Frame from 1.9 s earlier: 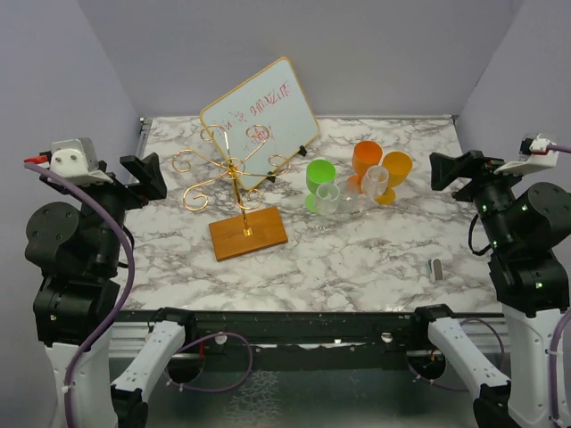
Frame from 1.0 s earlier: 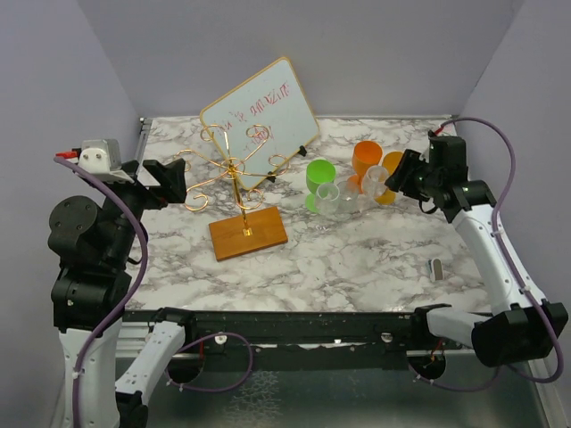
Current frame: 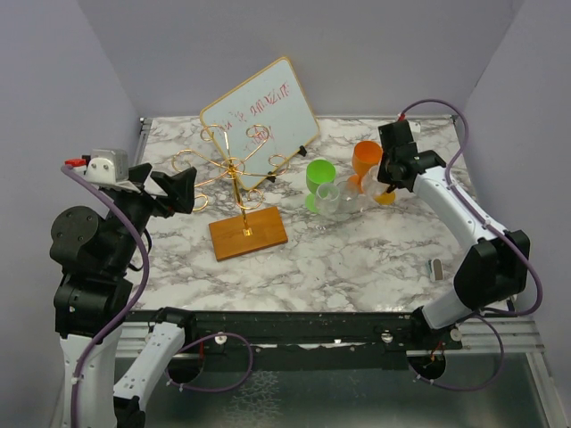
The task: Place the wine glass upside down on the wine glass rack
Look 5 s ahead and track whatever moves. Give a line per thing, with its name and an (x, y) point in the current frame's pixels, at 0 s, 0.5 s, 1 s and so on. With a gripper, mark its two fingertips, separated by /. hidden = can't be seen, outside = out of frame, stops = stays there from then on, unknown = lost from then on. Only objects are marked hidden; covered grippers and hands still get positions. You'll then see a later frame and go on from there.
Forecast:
clear wine glass: (373, 188) (386, 193) (396, 176) (377, 118) (371, 108) (367, 101) (364, 104) (364, 105) (349, 120) (337, 161) (333, 189)
robot's left gripper: (156, 162)/(196, 167) (173, 164)/(209, 173) (193, 159)/(220, 164) (238, 131)/(248, 119) (312, 128)/(324, 117) (332, 110)/(343, 89) (331, 81)/(335, 64) (338, 68)/(338, 68) (329, 80)/(329, 80) (331, 125)/(331, 125) (350, 169)/(350, 169)
robot's right gripper: (387, 177)/(388, 177) (404, 188)/(404, 188) (428, 175)/(428, 175) (415, 125)/(415, 125) (400, 118)/(400, 118) (403, 111)/(403, 111) (398, 114)/(398, 114) (402, 116)/(402, 116) (401, 158)/(413, 153) (375, 182)/(390, 160) (347, 191)/(348, 168)

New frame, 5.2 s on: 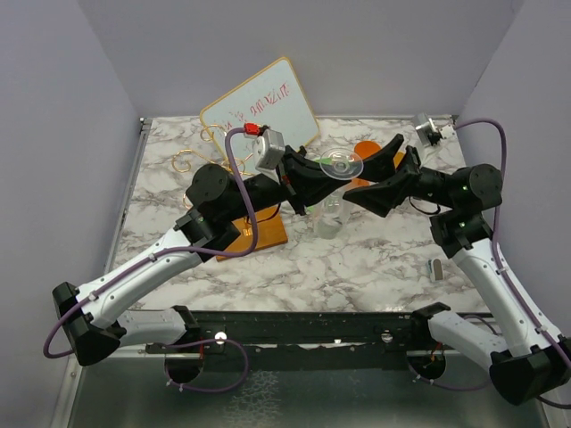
clear wine glass: (334, 196) (334, 199) (333, 196) (323, 178) (292, 172) (285, 175) (278, 177) (277, 191) (276, 195) (276, 204) (277, 207)
robot's left gripper: (350, 175)/(350, 175) (356, 176)/(356, 176) (347, 163)/(357, 189) (275, 130)/(307, 152) (186, 140)/(225, 149) (187, 146)/(227, 154) (193, 148)/(233, 156) (195, 148)/(235, 156) (202, 148)/(243, 156) (207, 149)/(247, 157) (210, 149)/(250, 157)
robot's right gripper: (344, 194)/(343, 171) (329, 196)/(327, 190) (328, 190)/(328, 189) (324, 158)/(324, 157) (288, 161)/(288, 161) (277, 166)/(277, 165) (268, 171)/(268, 170) (267, 184)/(267, 183) (264, 188)/(264, 187) (267, 199)/(266, 198) (270, 203)/(270, 202)

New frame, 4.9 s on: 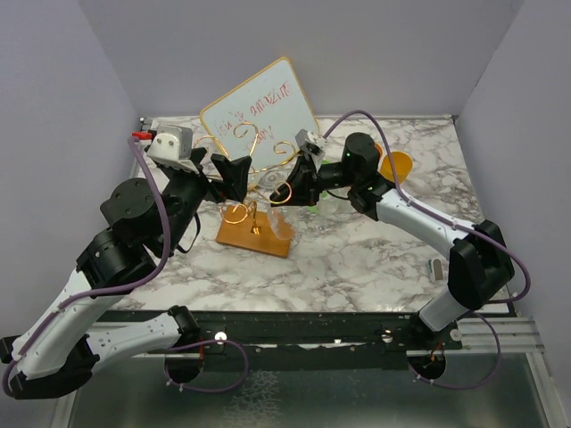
clear wine glass: (277, 207) (277, 206) (281, 211) (283, 213) (282, 205) (284, 204) (287, 198) stops
robot's left gripper: (209, 149)/(250, 157) (210, 149)/(250, 157) (212, 150)/(252, 158) (212, 151)/(252, 159) (213, 151)/(253, 159) (212, 153)/(252, 161) (212, 154)/(252, 161) (214, 154)/(254, 162) (223, 162)/(260, 174) (202, 190)/(236, 196) (200, 223)/(232, 226)
robot's right gripper: (270, 203)/(270, 202) (266, 201)/(266, 201) (273, 208)/(272, 207) (276, 210)/(276, 209) (276, 198)/(276, 197) (278, 195)/(278, 194) (280, 188)/(280, 187) (276, 197)/(279, 185) (300, 209)/(308, 193) (335, 191)/(353, 191) (335, 192)/(349, 192)

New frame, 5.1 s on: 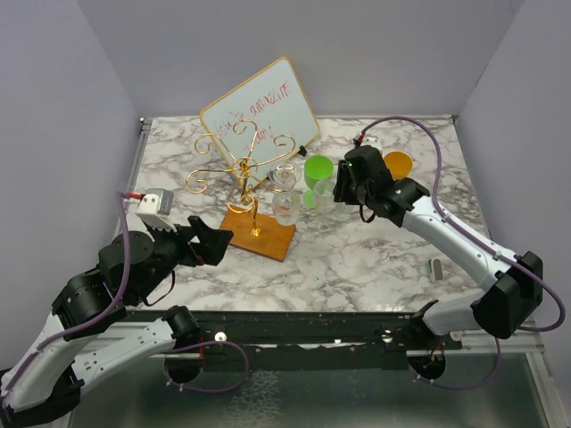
clear wine glass: (325, 202) (329, 203) (330, 203) (330, 202) (340, 185) (358, 150) (364, 128) (357, 126) (354, 124) (355, 128) (357, 135)
robot's left gripper: (202, 229)/(233, 232) (204, 246)/(232, 246) (215, 259)/(240, 254) (225, 259)/(250, 254) (217, 232)/(238, 241) (274, 169)/(294, 173) (319, 128)/(330, 116) (325, 111)/(330, 100) (334, 104)/(335, 101) (347, 106)/(347, 106) (348, 116)/(348, 116)
robot's right gripper: (335, 190)/(350, 191) (334, 185)/(349, 186) (337, 194)/(343, 193) (338, 198)/(340, 198) (366, 182)/(368, 182) (396, 143)/(397, 143) (398, 141)/(398, 140) (386, 137)/(386, 136) (385, 135)/(386, 135) (385, 135)/(385, 135) (383, 145)/(387, 143)

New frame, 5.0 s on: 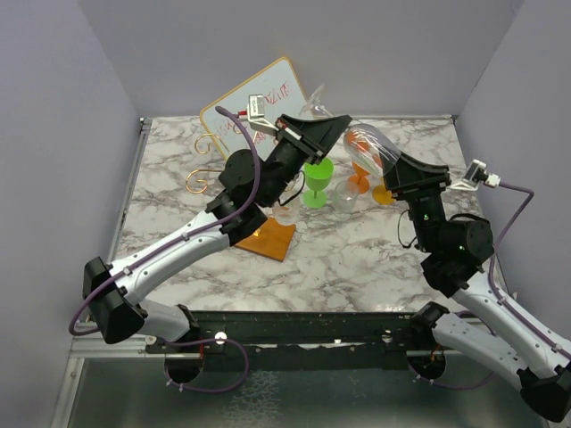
clear wine glass: (357, 135) (310, 152) (237, 191) (221, 214) (223, 226) (234, 217) (231, 215) (224, 211) stops
robot's left gripper: (348, 116)/(348, 116) (313, 128)/(313, 128) (247, 178)/(247, 178) (193, 209)/(193, 209) (230, 209)/(230, 209) (239, 204)/(239, 204) (233, 202)/(233, 202) (218, 194)/(218, 194) (216, 193)/(216, 193) (219, 197)/(219, 197) (219, 198)/(219, 198)
robot's right gripper: (383, 144)/(387, 143) (361, 191)/(374, 177) (352, 189)/(367, 176) (351, 184)/(367, 174) (350, 183)/(366, 174) (347, 186)/(363, 176) (346, 187)/(361, 176) (346, 188)/(361, 177) (330, 180)/(345, 170) (293, 152)/(308, 156) (283, 146)/(293, 151)

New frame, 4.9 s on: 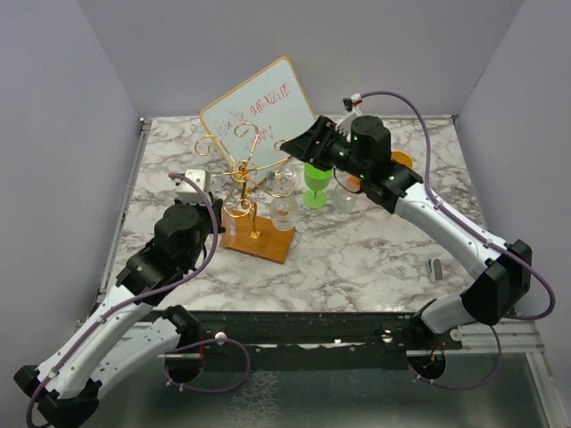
clear wine glass: (223, 213) (214, 208) (217, 217) (218, 217) (219, 216) (216, 204) (211, 202) (205, 207) (207, 209) (211, 210) (205, 202)
robot's left gripper: (220, 199)/(220, 199) (214, 195)/(214, 195) (213, 202)/(213, 202) (199, 203)/(199, 203) (221, 200)/(221, 200) (216, 188)/(216, 188) (208, 185)/(208, 185) (198, 191)/(198, 191) (212, 198)/(212, 198) (212, 199)/(218, 200) (201, 207)/(226, 207)
robot's right gripper: (283, 146)/(295, 152) (286, 143)/(287, 144) (283, 147)/(284, 147) (287, 145)/(288, 146) (287, 145)/(288, 145) (287, 145)/(288, 145) (287, 145)/(287, 145) (287, 145)/(287, 145) (287, 145)/(287, 145) (286, 144)/(288, 146) (286, 139)/(295, 145)

